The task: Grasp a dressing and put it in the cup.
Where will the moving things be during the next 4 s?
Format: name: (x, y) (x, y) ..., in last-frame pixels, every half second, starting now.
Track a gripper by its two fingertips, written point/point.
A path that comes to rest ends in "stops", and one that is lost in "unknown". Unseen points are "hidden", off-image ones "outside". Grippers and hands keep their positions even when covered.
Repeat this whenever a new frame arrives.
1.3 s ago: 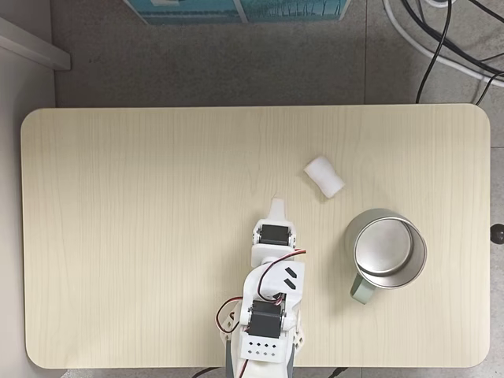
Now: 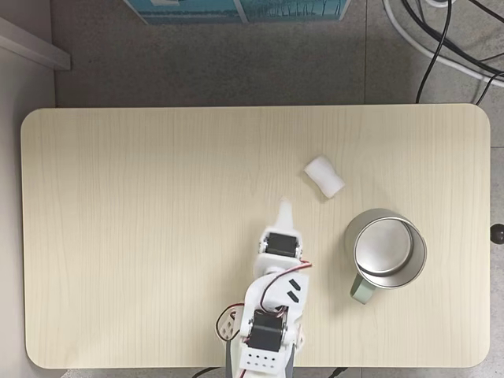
white gauze dressing roll: (324, 176) (324, 176) (324, 176) (324, 176) (325, 178) (337, 193) (387, 226) (395, 251) (397, 251)
white robot gripper: (285, 198)/(283, 208) (303, 185)/(298, 201) (321, 171)/(313, 194) (330, 167)/(320, 188) (331, 172)/(322, 187) (343, 188)/(333, 201) (392, 222)/(380, 233) (402, 248)/(388, 258) (404, 247)/(388, 258)

